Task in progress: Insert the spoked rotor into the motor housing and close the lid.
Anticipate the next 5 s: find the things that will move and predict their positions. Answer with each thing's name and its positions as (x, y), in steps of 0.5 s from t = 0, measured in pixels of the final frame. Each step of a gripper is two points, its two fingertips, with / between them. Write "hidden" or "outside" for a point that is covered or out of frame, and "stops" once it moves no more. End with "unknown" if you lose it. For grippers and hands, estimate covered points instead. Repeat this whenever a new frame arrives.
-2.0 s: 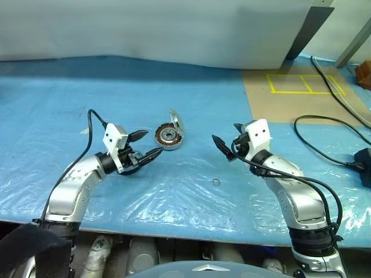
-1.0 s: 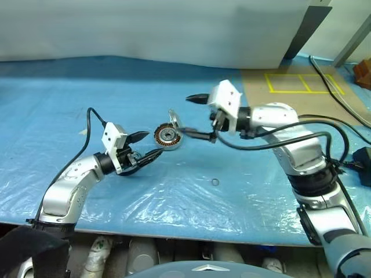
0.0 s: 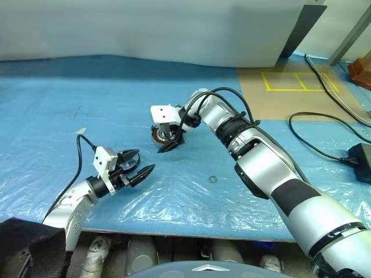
motor housing with copper coils: (165, 135) (166, 135) (172, 142) (182, 152) (188, 161) (182, 158) (181, 158) (180, 155) (176, 159) stops
round silver motor lid: hidden (188, 115) (191, 119) (198, 126) (199, 131) (190, 128) (186, 129) (184, 126) (176, 131) (180, 129) (181, 129)
left gripper: (140, 151)/(155, 165) (146, 149)/(161, 164) (148, 149)/(163, 164) (149, 150)/(164, 165) (150, 151)/(165, 166) (150, 153)/(165, 169) (151, 153)/(166, 169) (152, 151)/(167, 167) (154, 152)/(169, 168) (157, 157)/(170, 177) (157, 158)/(166, 179)
right gripper: (152, 129)/(158, 152) (166, 131)/(171, 154) (176, 135)/(178, 155) (189, 139)/(186, 156) (197, 143)/(190, 159) (190, 142)/(183, 157) (188, 142)/(180, 157) (187, 138)/(179, 153) (186, 135)/(181, 152) (205, 139)/(207, 167) (211, 155)/(202, 181)

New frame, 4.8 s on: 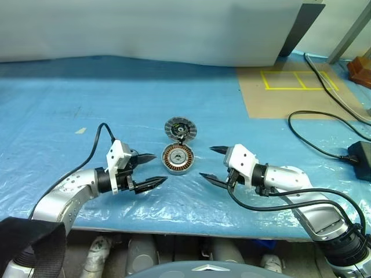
small metal ring washer: (212, 178) (213, 180) (215, 182) (216, 178) (213, 171) (212, 168) (211, 168) (210, 168) (208, 168) (204, 162) (191, 151)
left gripper: (157, 156)/(168, 177) (156, 160)/(165, 181) (154, 164)/(162, 185) (155, 163)/(164, 184) (157, 162)/(166, 183) (158, 161)/(168, 182) (161, 159)/(170, 180) (163, 157)/(173, 178) (166, 155)/(176, 176) (164, 158)/(172, 183) (160, 164)/(166, 194)
right gripper: (209, 148)/(199, 173) (213, 167)/(205, 192) (214, 178)/(211, 185) (215, 176)/(213, 179) (216, 170)/(212, 177) (216, 161)/(210, 171) (213, 159)/(208, 168) (211, 162)/(206, 169) (208, 164)/(204, 171) (203, 159)/(200, 165) (190, 147)/(188, 154)

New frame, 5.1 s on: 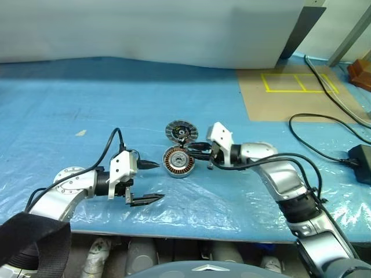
small metal ring washer: (187, 148) (184, 153) (180, 158) stops
left gripper: (160, 166)/(165, 195) (163, 161)/(171, 190) (167, 157)/(176, 185) (167, 156)/(176, 184) (167, 156)/(176, 183) (167, 155)/(177, 182) (167, 155)/(177, 182) (167, 155)/(177, 181) (167, 154)/(177, 181) (167, 153)/(177, 180) (153, 143)/(165, 166)
right gripper: (187, 145)/(184, 152) (183, 150)/(180, 157) (179, 154)/(176, 162) (178, 154)/(176, 162) (178, 153)/(176, 161) (178, 151)/(175, 162) (179, 146)/(176, 160) (176, 150)/(175, 156) (177, 153)/(176, 156) (175, 155)/(175, 158) (178, 152)/(178, 155)

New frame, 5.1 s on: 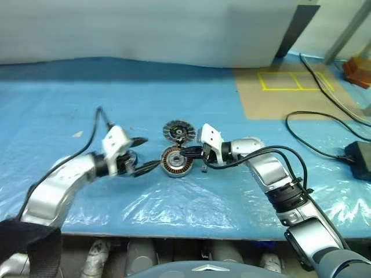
motor housing with copper coils: (177, 161) (182, 160) (182, 160) (182, 160) (182, 160) (184, 160) stops
round silver motor lid: (179, 132) (185, 131) (186, 131) (186, 131) (186, 131) (188, 131) stops
small metal ring washer: (177, 159) (182, 158) (182, 158) (182, 158) (182, 158) (184, 158) stops
spoked rotor with black rim: (123, 162) (128, 159) (129, 158) (129, 158) (129, 158) (130, 157) (130, 157) (130, 159) (129, 161) (132, 162) (140, 167)
left gripper: (148, 140)/(161, 162) (118, 136)/(130, 157) (127, 135)/(134, 158) (127, 143)/(131, 164) (133, 141)/(135, 149) (132, 147)/(131, 156) (134, 142)/(130, 164) (133, 146)/(129, 167) (133, 150)/(129, 168) (134, 155)/(131, 167) (141, 160)/(137, 172)
right gripper: (180, 151)/(180, 153) (191, 146)/(191, 149) (198, 147)/(198, 150) (202, 164)/(202, 166) (202, 162)/(202, 164) (203, 164)/(203, 167) stops

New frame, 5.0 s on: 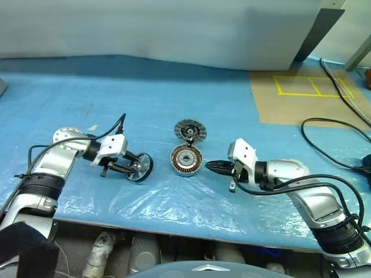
spoked rotor with black rim: (140, 167) (161, 148) (181, 156) (184, 156) (183, 156) (182, 154) (186, 157) (185, 158) stops
left gripper: (141, 160)/(137, 172) (159, 141)/(158, 153) (179, 149)/(177, 160) (184, 148)/(181, 159) (181, 148)/(179, 160) (181, 147)/(176, 163) (175, 141)/(172, 162) (169, 138)/(170, 158) (165, 135)/(169, 154) stops
right gripper: (205, 164)/(205, 166) (205, 162)/(205, 164) (205, 158)/(205, 161) (209, 159)/(208, 161) (208, 160)/(207, 162) (208, 159)/(208, 162) (199, 157)/(199, 160) (187, 154)/(187, 157) (177, 153)/(177, 156) (180, 154)/(180, 157) (178, 156)/(178, 159)

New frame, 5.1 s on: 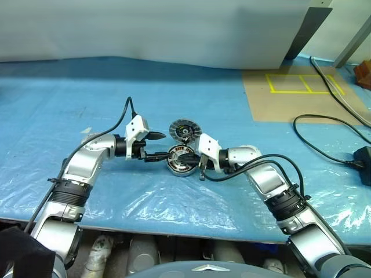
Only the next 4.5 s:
round silver motor lid: (185, 131) (186, 131) (186, 131) (186, 132) (185, 136) (183, 148) (182, 158) stops
left gripper: (166, 136)/(172, 155) (168, 135)/(173, 153) (165, 137)/(170, 157) (162, 141)/(166, 162) (158, 145)/(160, 166) (153, 146)/(157, 168) (149, 147)/(154, 169) (150, 146)/(156, 168) (150, 147)/(155, 170) (149, 149)/(154, 171)
right gripper: (177, 157)/(177, 160) (180, 150)/(180, 153) (182, 135)/(182, 138) (180, 124)/(180, 127) (177, 121)/(177, 124) (174, 137)/(174, 140) (173, 148)/(172, 154) (181, 140)/(175, 160) (182, 143)/(177, 166) (180, 144)/(175, 166)

